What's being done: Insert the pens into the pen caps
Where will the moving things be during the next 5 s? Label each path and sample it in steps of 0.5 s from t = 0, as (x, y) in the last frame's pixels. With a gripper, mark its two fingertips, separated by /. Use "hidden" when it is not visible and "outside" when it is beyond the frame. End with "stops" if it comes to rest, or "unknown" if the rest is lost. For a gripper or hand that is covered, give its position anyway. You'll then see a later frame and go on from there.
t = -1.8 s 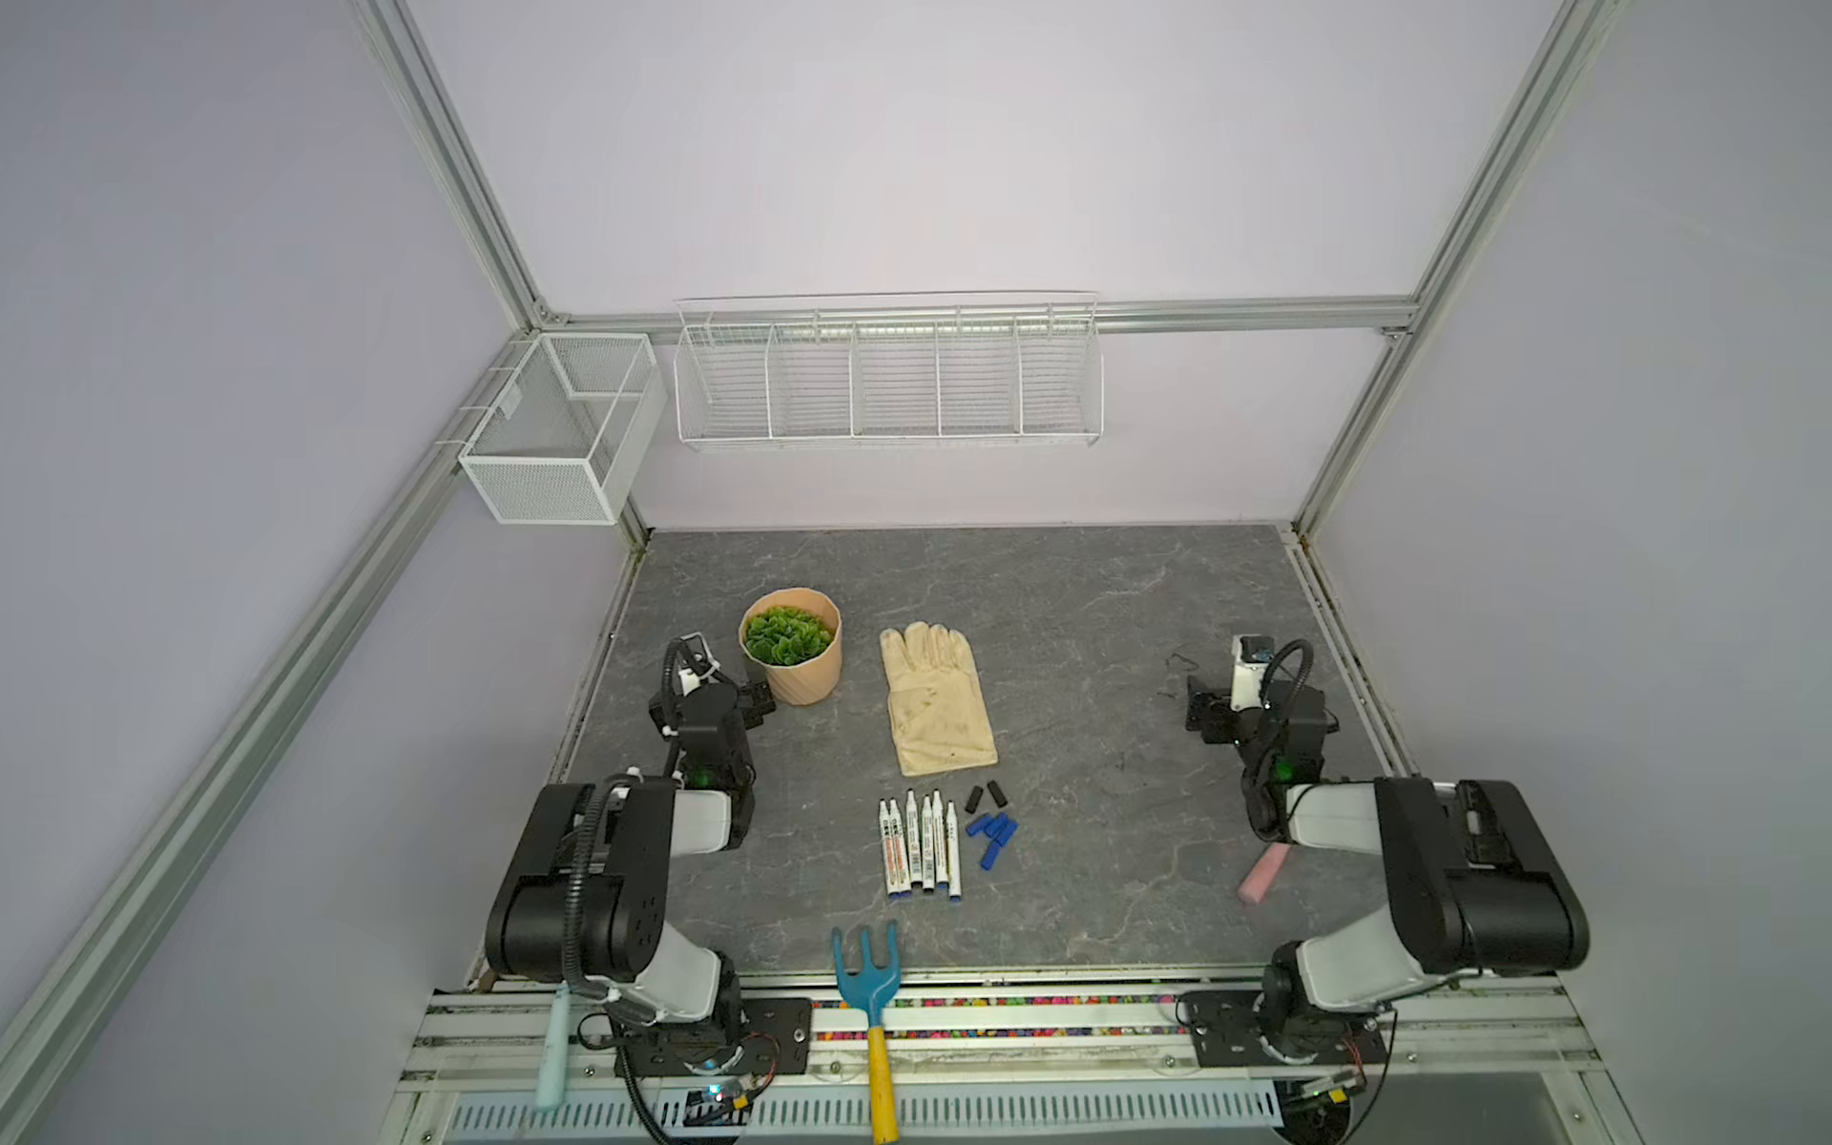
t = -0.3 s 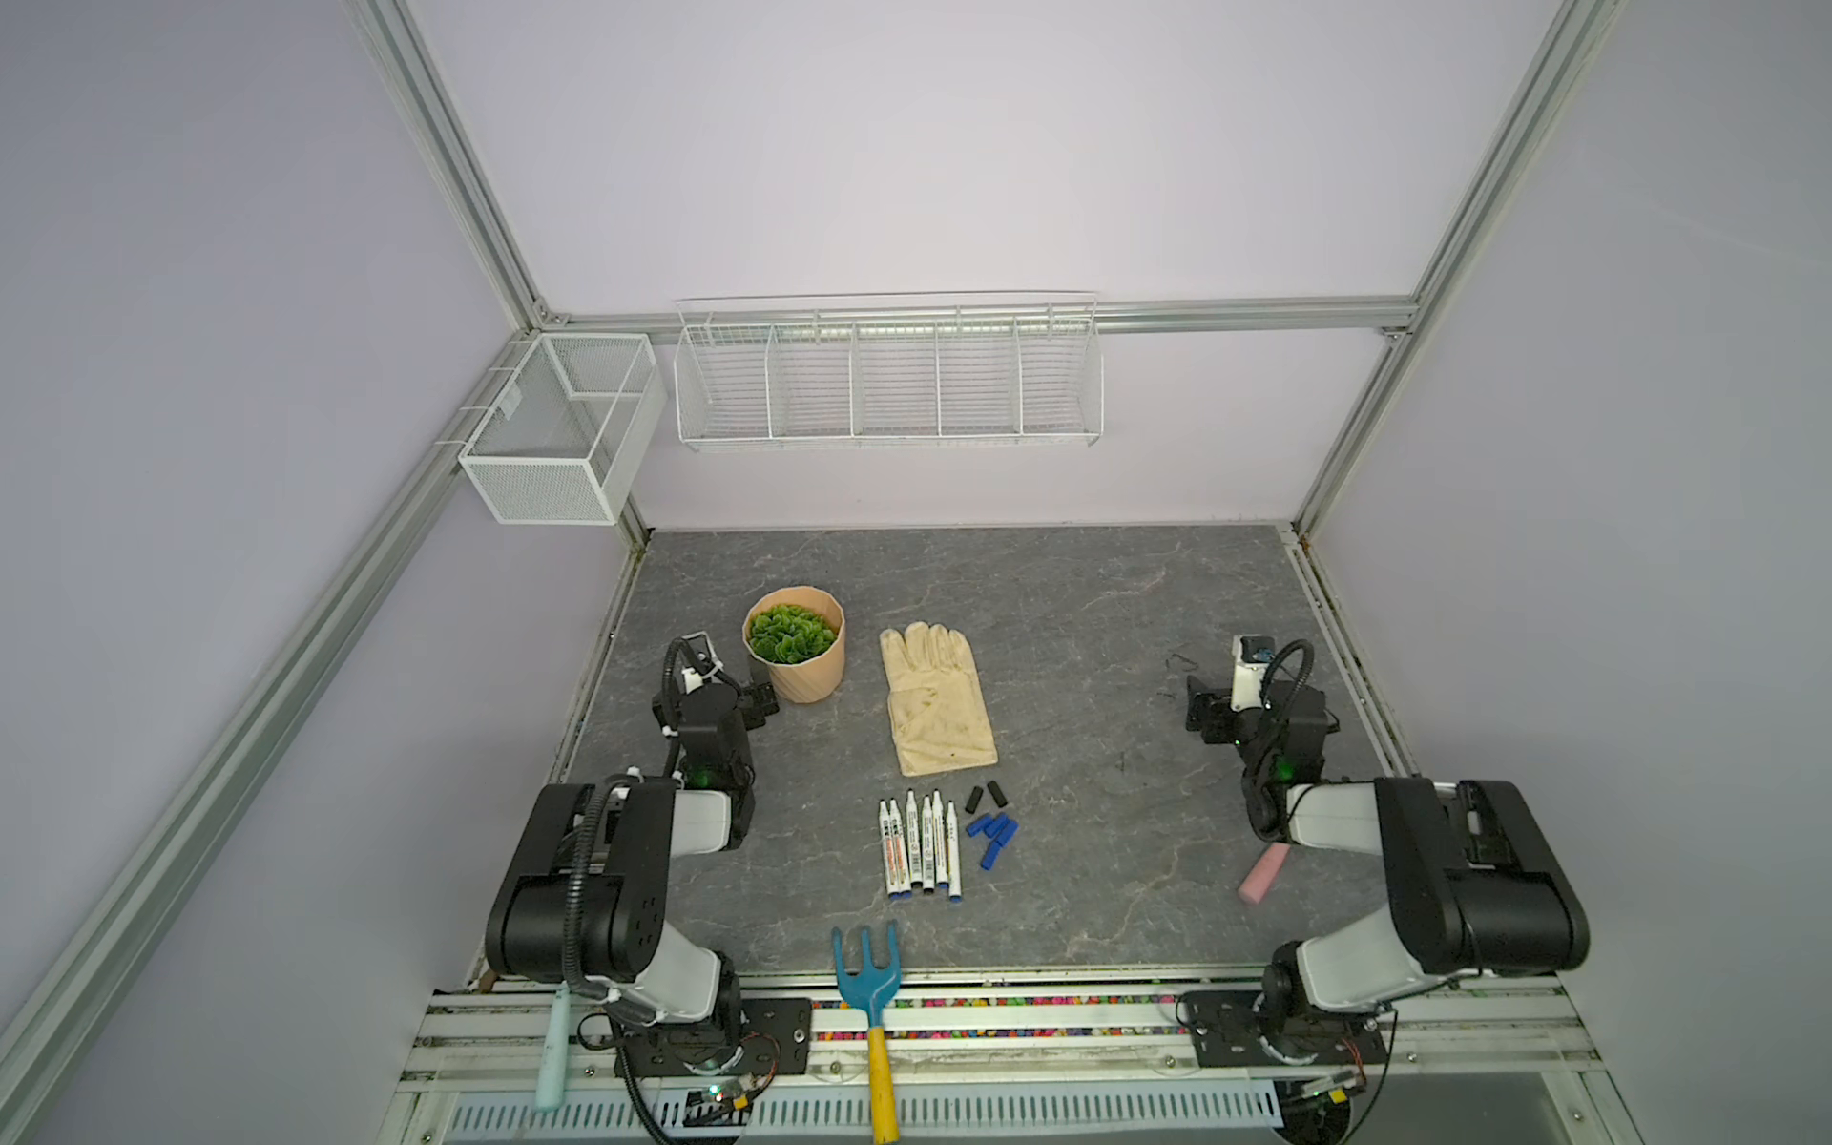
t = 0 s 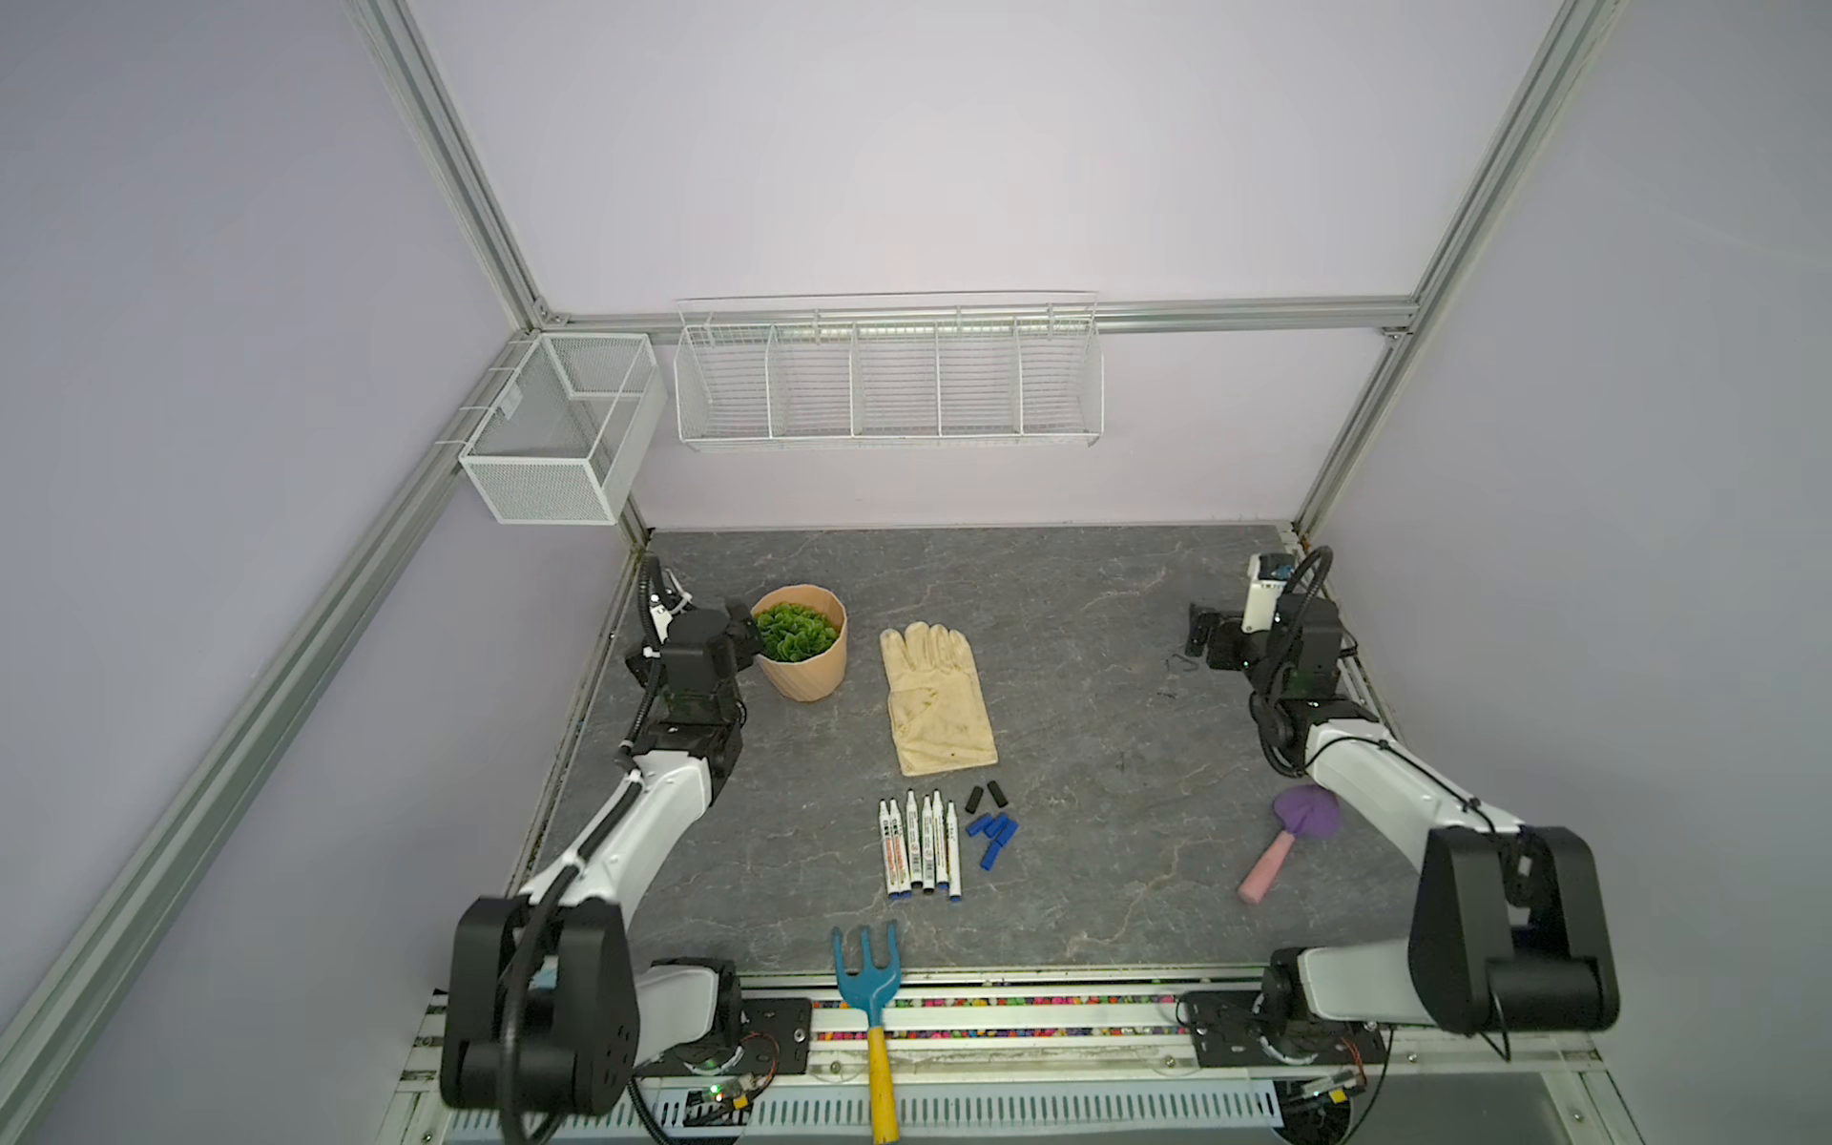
white marker pen: (887, 847) (887, 847) (887, 847) (887, 847) (885, 847) (873, 847) (871, 843) (885, 823) (908, 759) (925, 737) (939, 733)
left gripper: (636, 647)/(741, 607) (827, 759)/(850, 804) (879, 813)/(893, 850) (877, 830)/(900, 842) (874, 846)/(903, 837) (862, 850)/(893, 842) (864, 845)/(889, 840) (879, 829)/(899, 826) (909, 767)/(911, 783) (930, 744)/(925, 764) (942, 741)/(937, 761)
right gripper: (1191, 607)/(1188, 650) (1096, 638)/(1096, 684) (1082, 635)/(1085, 684) (1082, 637)/(1085, 686) (1082, 638)/(1085, 687) (1082, 638)/(1085, 687) (1085, 637)/(1088, 686) (1090, 635)/(1093, 684) (988, 688)/(1025, 728) (930, 710)/(982, 741) (919, 708)/(967, 732)

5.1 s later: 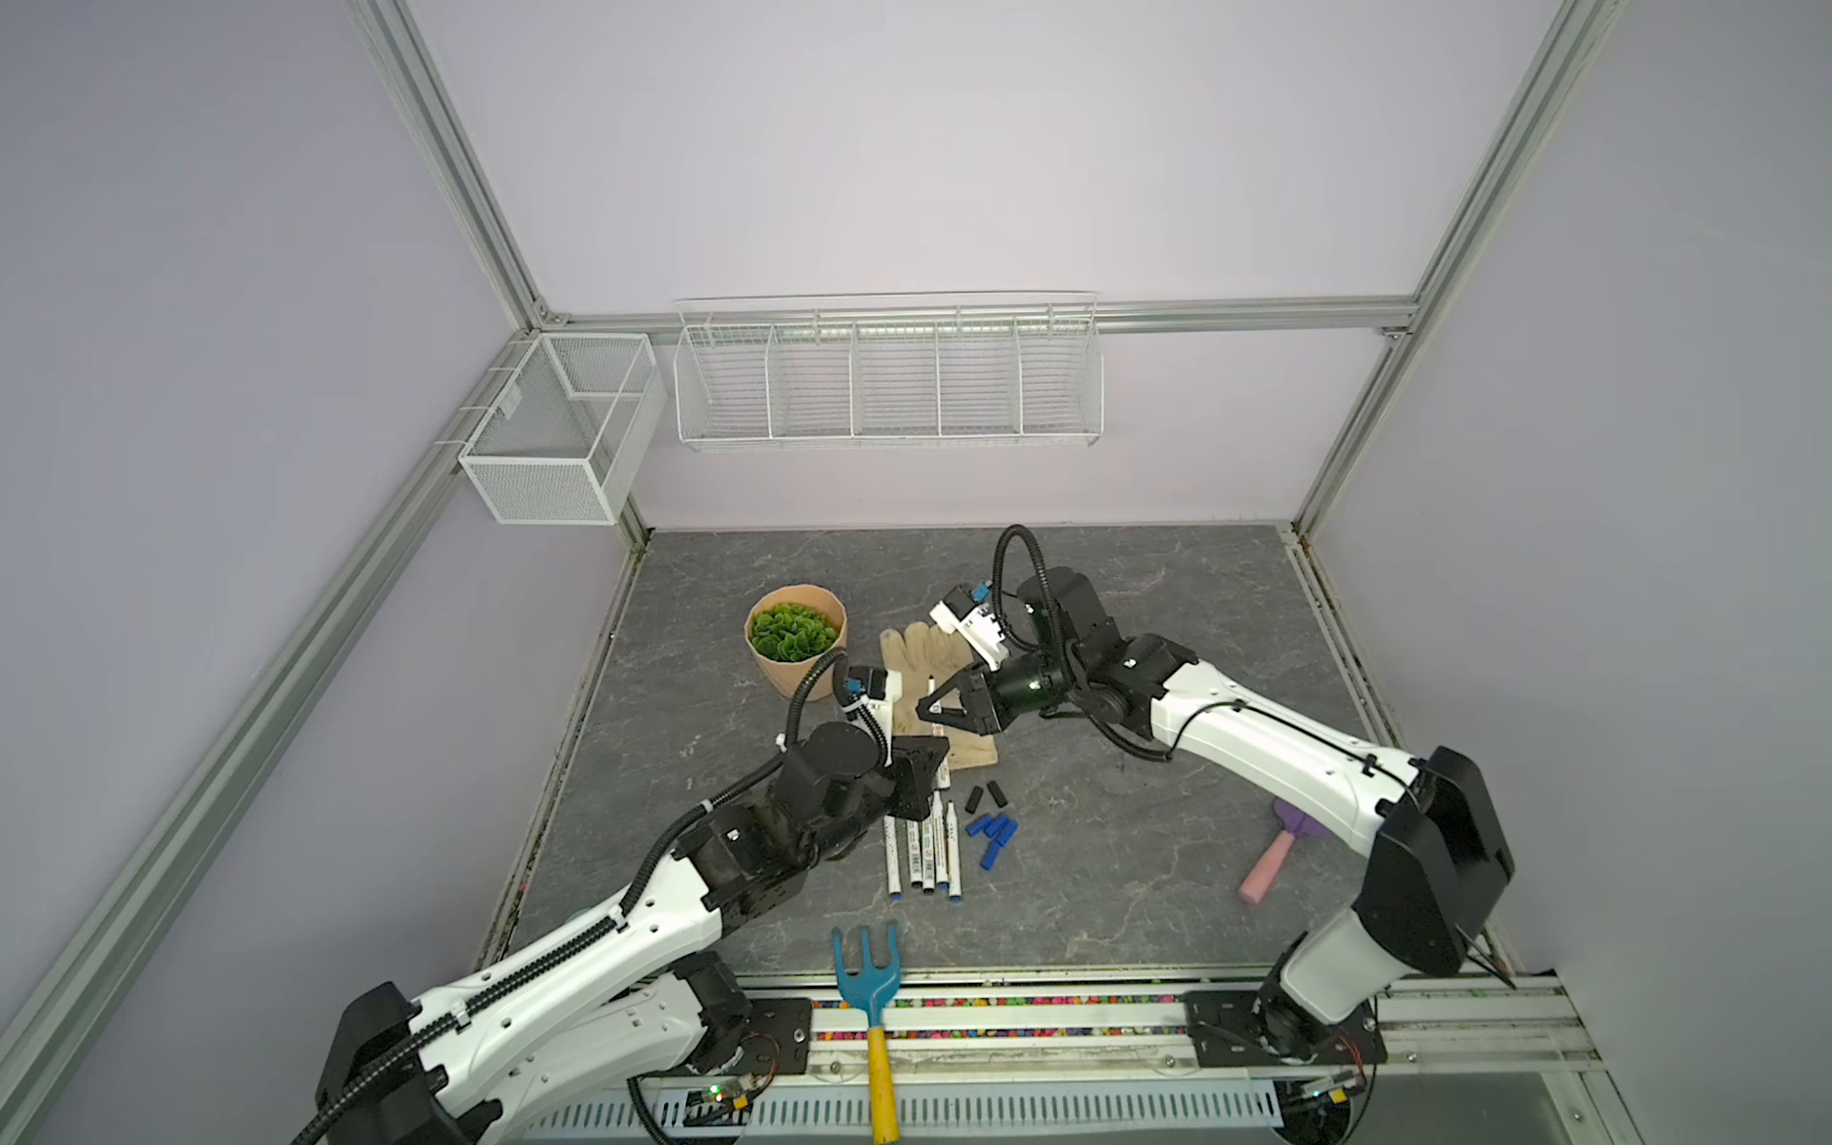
white marker pen: (942, 733) (950, 725) (957, 717) (923, 739) (894, 757) (882, 765) (879, 769) (882, 770) (890, 773) (890, 773) (914, 777)
left gripper: (945, 741)/(939, 761) (956, 732)/(949, 752) (968, 723)/(960, 743) (936, 750)/(929, 770) (907, 773)/(901, 793) (894, 782)/(888, 802) (890, 786)/(884, 806) (893, 787)/(887, 807) (902, 787)/(896, 807) (902, 787)/(896, 807) (924, 792)/(917, 810)
right gripper: (919, 707)/(965, 730) (929, 697)/(971, 718) (940, 686)/(978, 707) (978, 724)/(1010, 746) (987, 791)/(1016, 822) (984, 823)/(1012, 857) (988, 824)/(1015, 854) (1002, 824)/(1025, 847) (1025, 813)/(1042, 833) (1016, 810)/(1030, 824) (1007, 763)/(1020, 778)

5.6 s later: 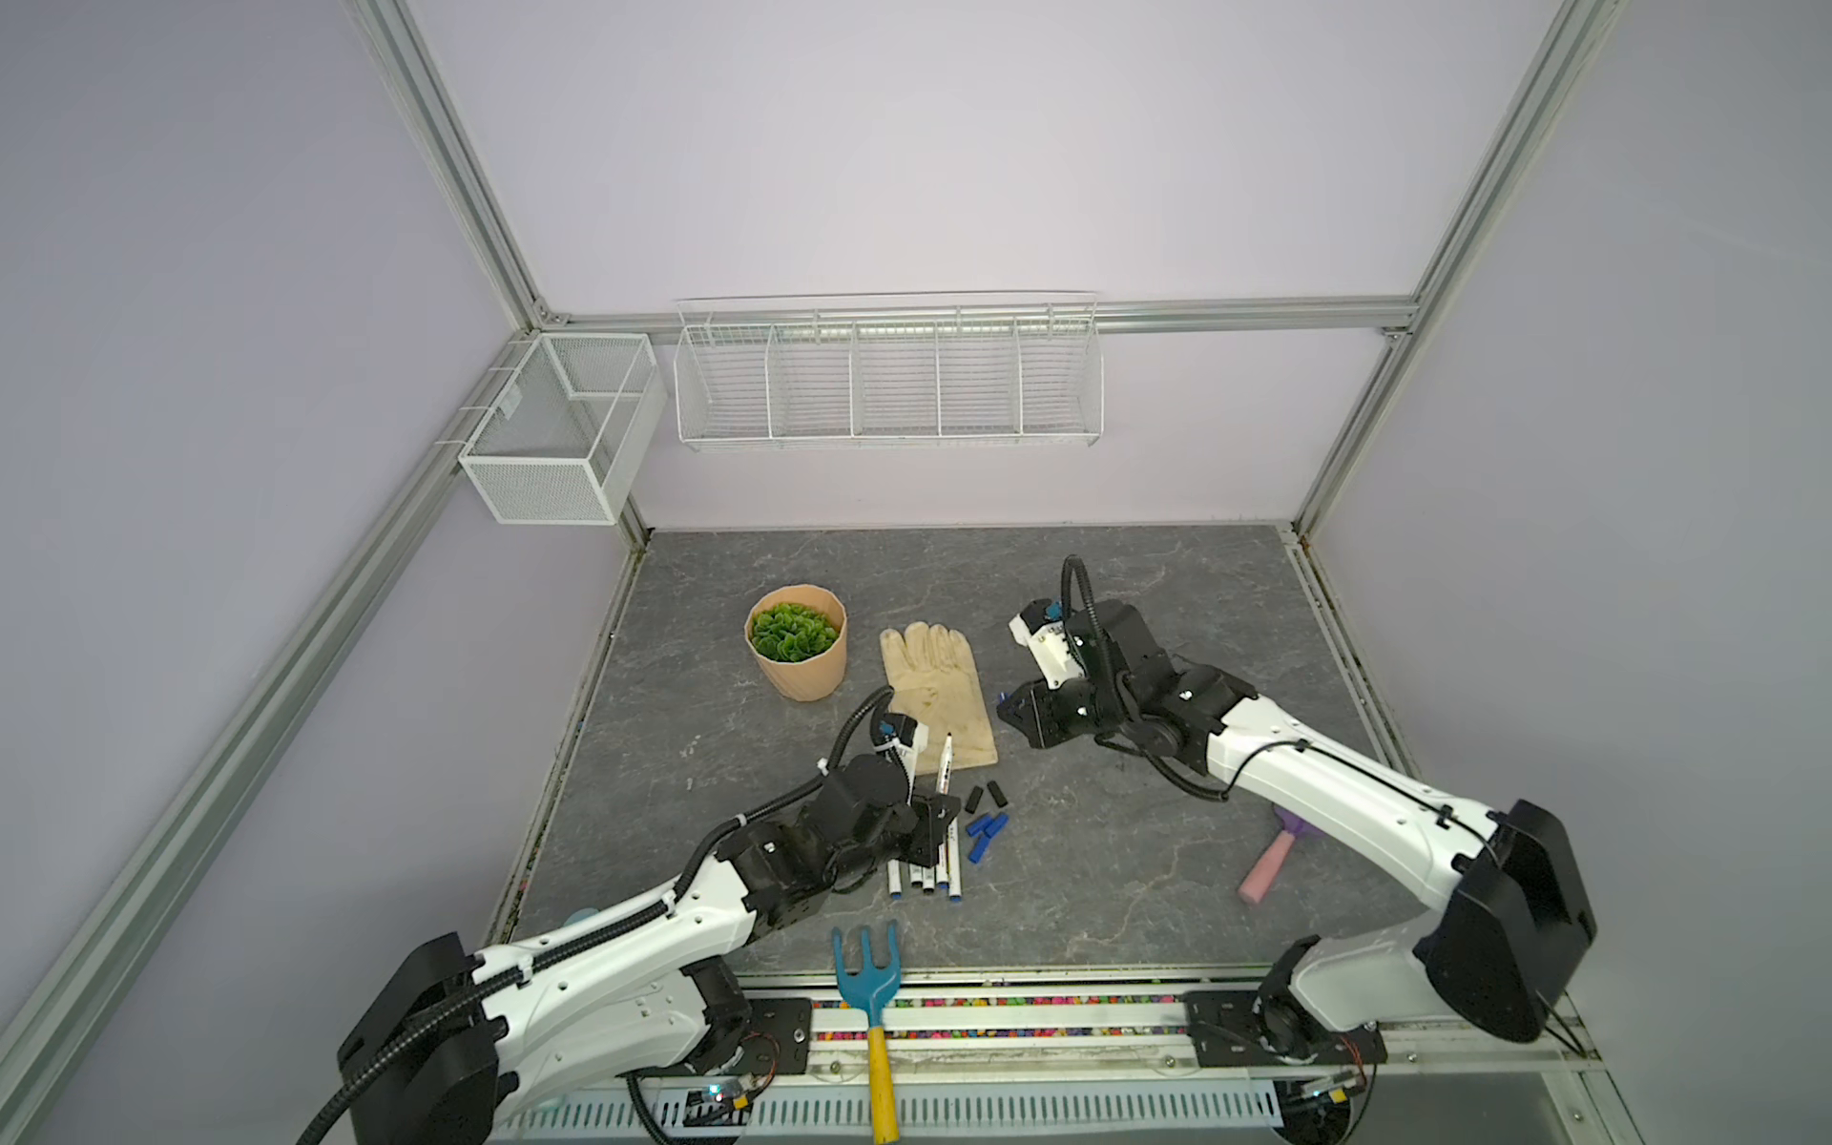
white marker pen: (942, 781) (956, 773) (962, 770) (970, 756) (979, 742) (988, 727) (1000, 720) (1007, 726) (1015, 712) (1021, 717) (1025, 730)
blue pen cap: hidden (967, 707) (967, 701) (973, 689) (979, 675) (985, 661) (997, 664) (1009, 674) (1018, 661) (1024, 666) (1030, 681)
left gripper: (950, 799)/(942, 813) (965, 793)/(956, 810) (970, 787)/(962, 804) (980, 770)/(972, 787) (989, 751)/(983, 769) (999, 733)/(993, 750) (1013, 728)/(1005, 745) (1021, 732)/(1012, 749) (1027, 720)/(1018, 738) (1035, 725)/(1026, 742) (1039, 736)/(1030, 753)
right gripper: (996, 707)/(1008, 721) (965, 707)/(970, 718) (962, 701)/(967, 716) (968, 689)/(973, 703) (975, 677)/(979, 689) (982, 664)/(985, 676) (994, 666)/(997, 678) (1003, 674)/(1009, 686) (1010, 693)/(1015, 714) (1025, 682)/(1031, 701) (1016, 667)/(1025, 684)

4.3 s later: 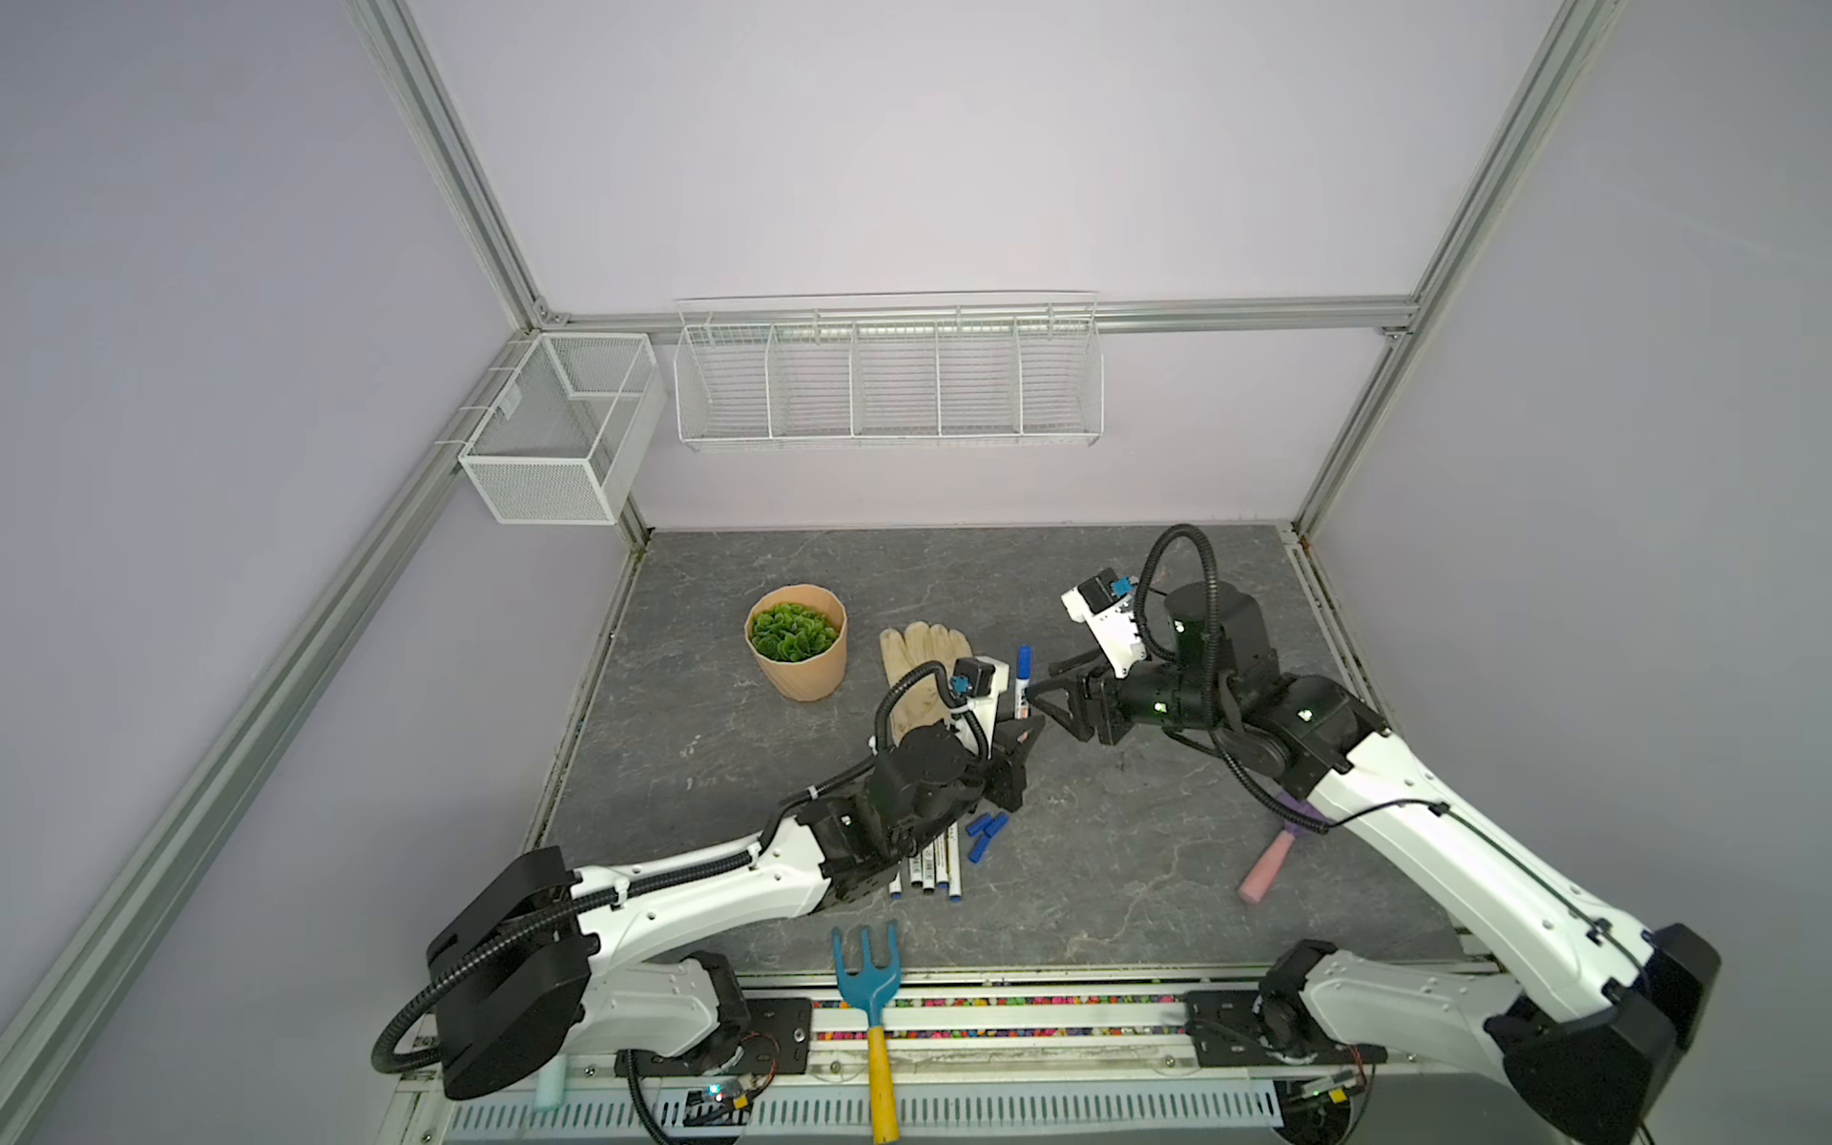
white marker pen: (1019, 713) (1023, 726) (1015, 741) (1018, 734) (1023, 721) (1005, 710) (988, 699) (1023, 701) (1082, 720) (1142, 733) (1195, 738)
blue pen cap: (1022, 661) (1028, 676) (1027, 693) (1023, 683) (1026, 674) (1007, 667) (988, 661) (1023, 664) (1080, 683) hidden hidden
left gripper: (1033, 721)/(1025, 739) (1038, 732)/(1029, 749) (1028, 749)/(1019, 766) (1031, 742)/(1023, 760) (1036, 729)/(1029, 746) (1015, 715)/(1011, 733) (995, 700)/(994, 720) (1005, 698)/(1007, 720) (1012, 702)/(1017, 728) (985, 701)/(982, 741) (903, 765)/(898, 814)
right gripper: (1028, 687)/(1033, 707) (1019, 672)/(1027, 690) (1014, 680)/(1025, 697) (1010, 674)/(1021, 689) (1024, 660)/(1040, 683) (1052, 654)/(1075, 688) (1081, 649)/(1110, 694) (1096, 648)/(1125, 696) (1107, 651)/(1131, 696) (1138, 659)/(1142, 699) (1158, 679)/(1150, 717)

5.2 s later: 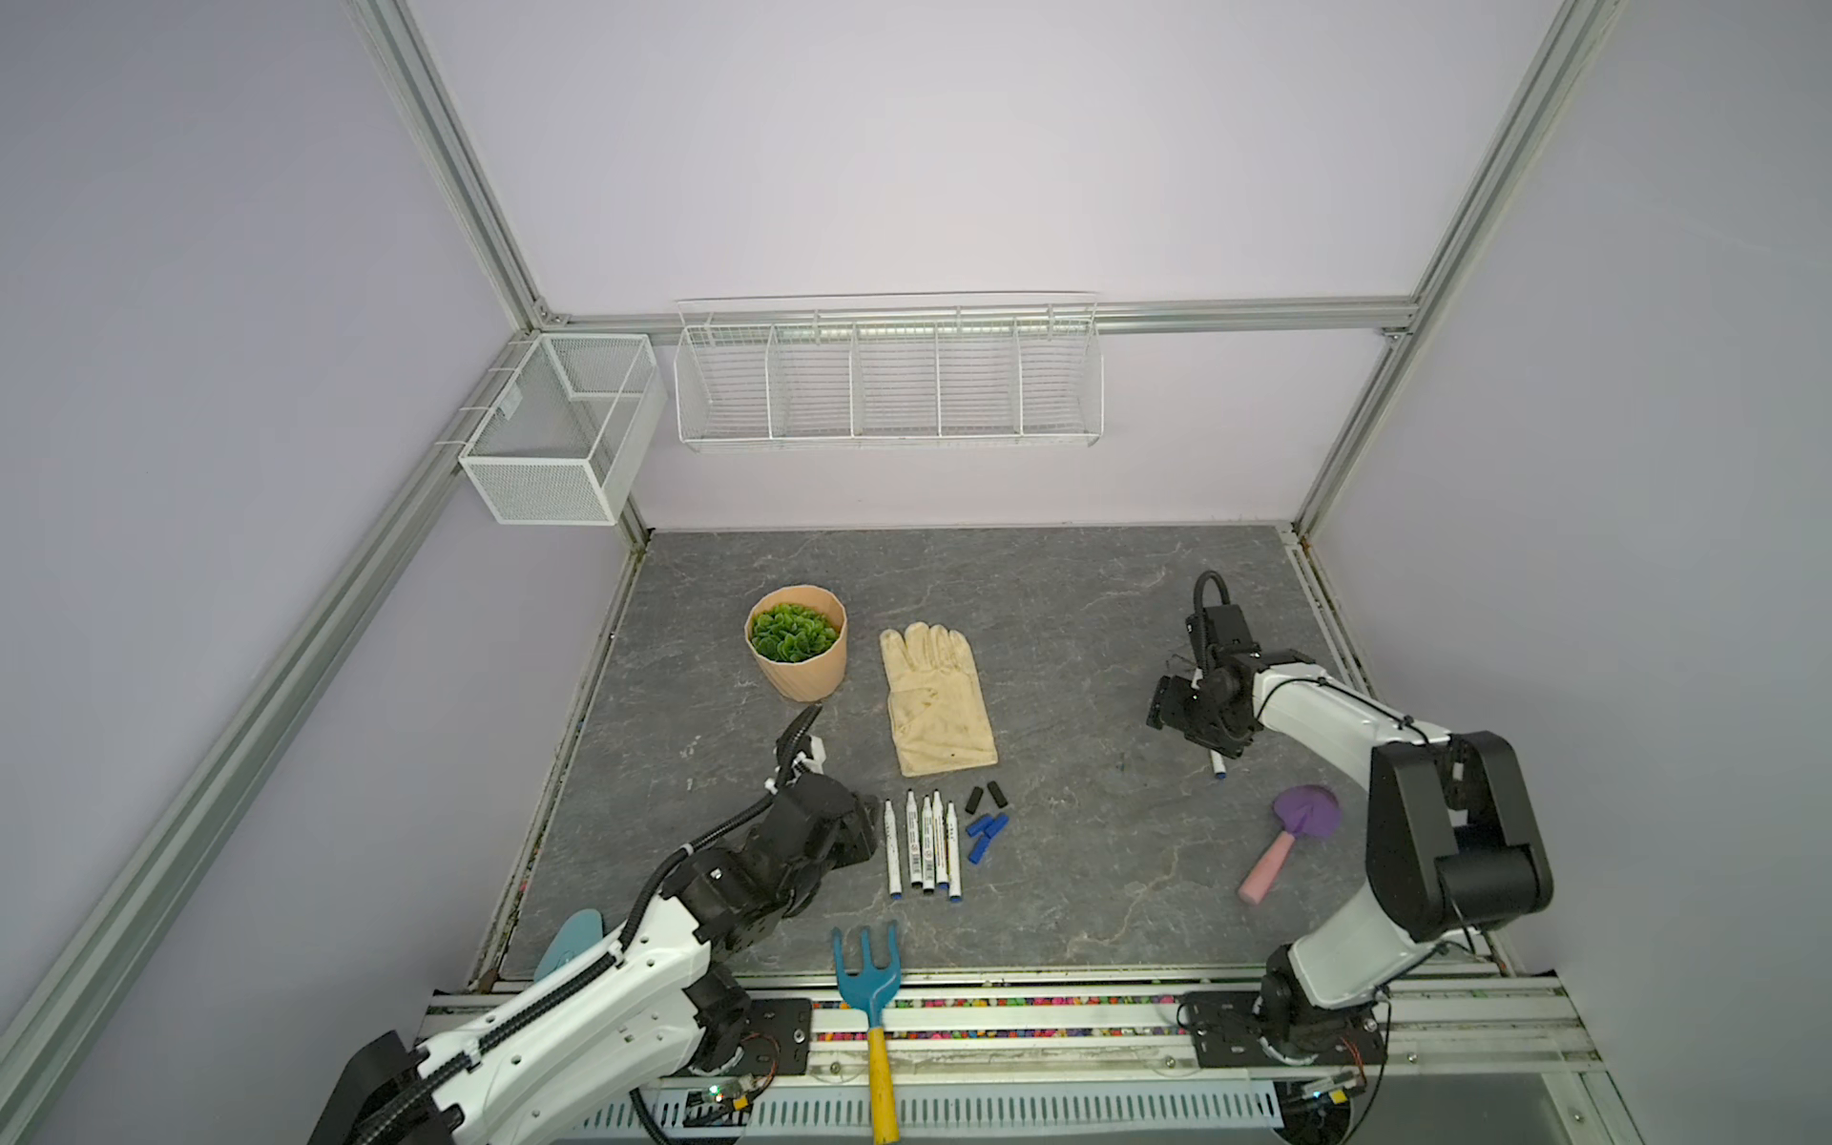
white marker pen: (1211, 739) (1248, 741) stops
white marker pen: (890, 847) (890, 847) (890, 847) (890, 847) (890, 847) (887, 847) (884, 847) (882, 847) hidden (953, 741) (958, 737)
left gripper: (873, 799)/(870, 847) (865, 801)/(862, 853) (859, 810)/(859, 859) (862, 816)/(859, 864) (873, 822)/(873, 870) (873, 832)/(881, 861) (873, 842)/(889, 852) (879, 846)/(901, 841) (926, 791)/(933, 800) (960, 747)/(954, 767) (966, 742)/(961, 762)
right gripper: (1159, 687)/(1151, 724) (1211, 684)/(1199, 718) (1208, 684)/(1196, 718) (1211, 678)/(1199, 716) (1162, 644)/(1154, 690) (1162, 643)/(1154, 689) (1162, 642)/(1154, 688) (1148, 644)/(1144, 687) (1043, 681)/(1071, 713) (970, 711)/(1013, 738) (951, 712)/(994, 736)

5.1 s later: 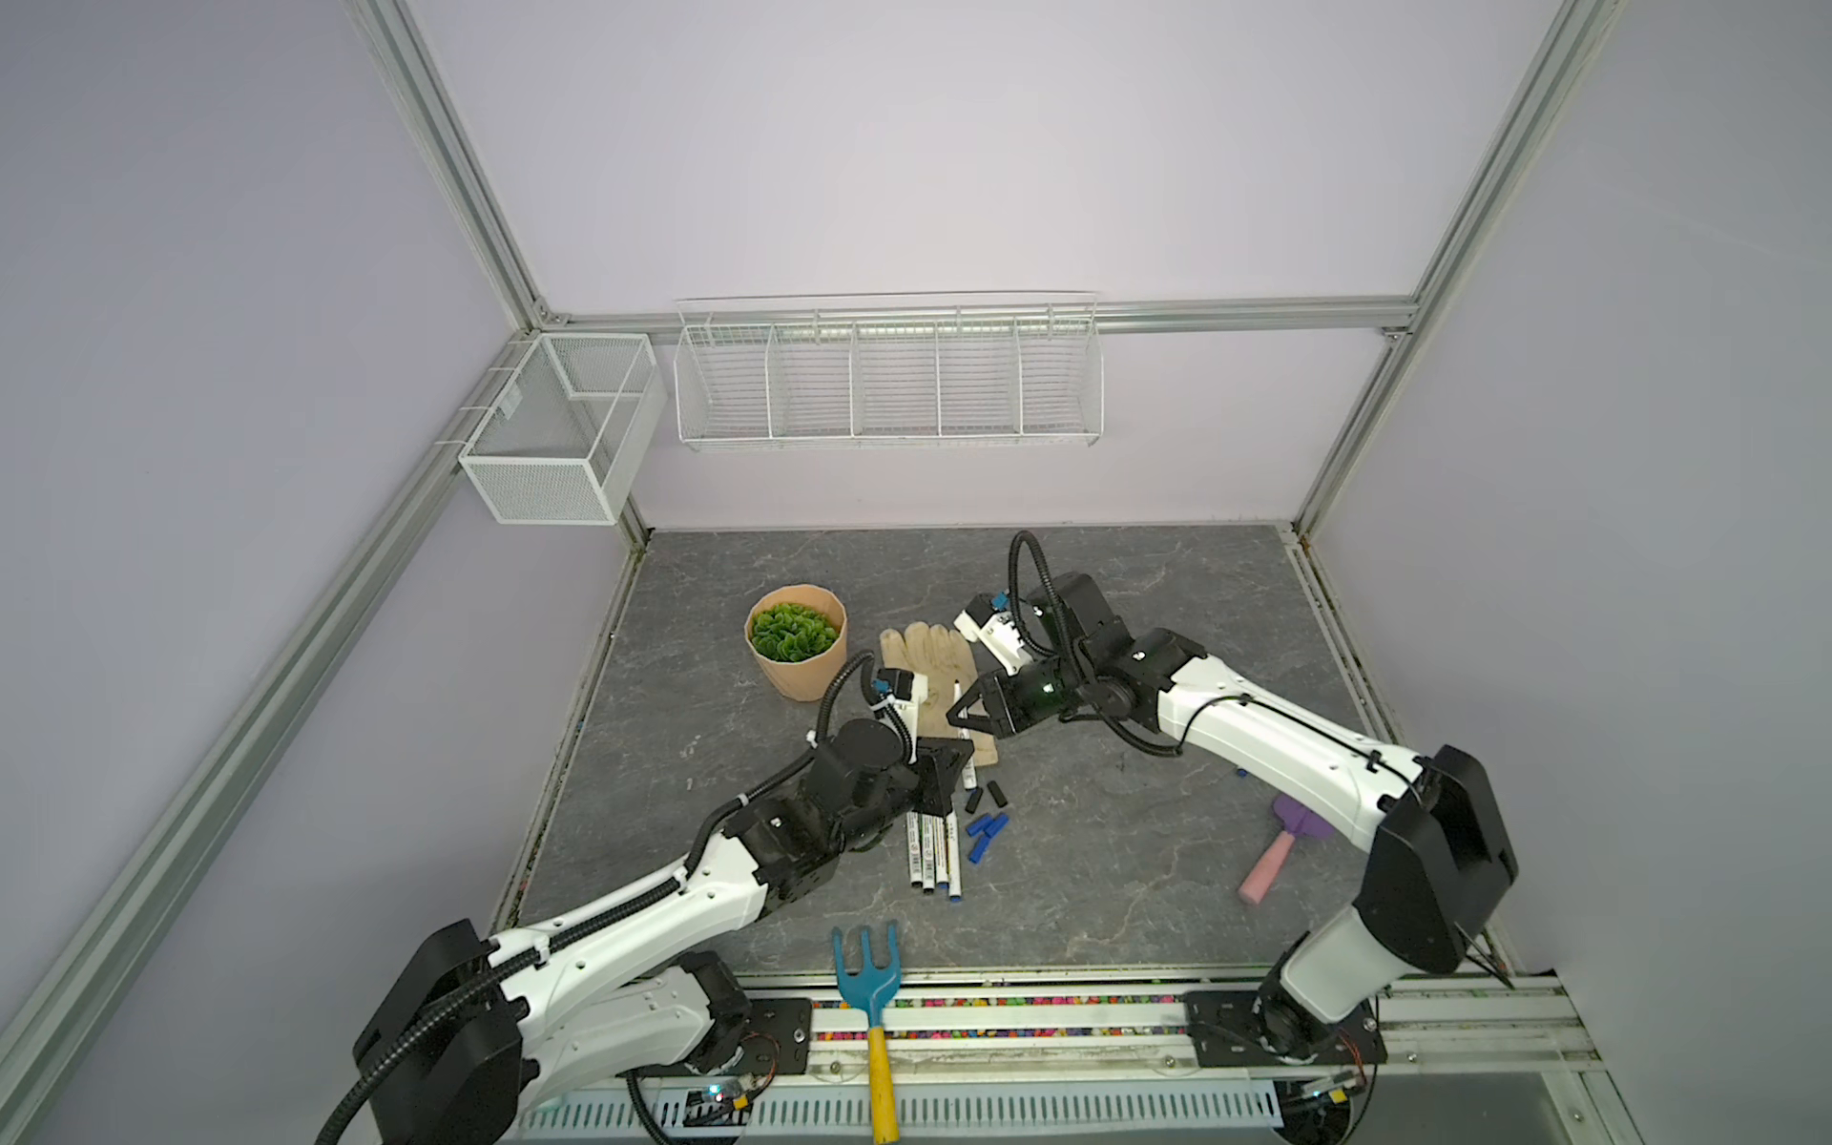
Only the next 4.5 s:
white marker pen: (959, 736) (964, 731) (967, 727) (944, 732) (910, 741) (876, 750) stops
blue pen cap: (996, 827) (996, 827) (996, 827) hidden hidden hidden hidden (1033, 813) (1056, 824) (1079, 830)
left gripper: (967, 741)/(962, 761) (975, 738)/(968, 758) (981, 736)/(972, 756) (959, 742)/(951, 762) (926, 753)/(918, 772) (893, 764)/(884, 781) stops
right gripper: (948, 713)/(990, 736) (951, 708)/(995, 731) (953, 705)/(999, 728) (958, 733)/(1000, 759) (967, 778)/(1001, 807) (976, 822)/(1002, 856) (996, 813)/(1019, 839) (1028, 801)/(1045, 822) (1036, 810)/(1056, 824) (1059, 819)/(1079, 836)

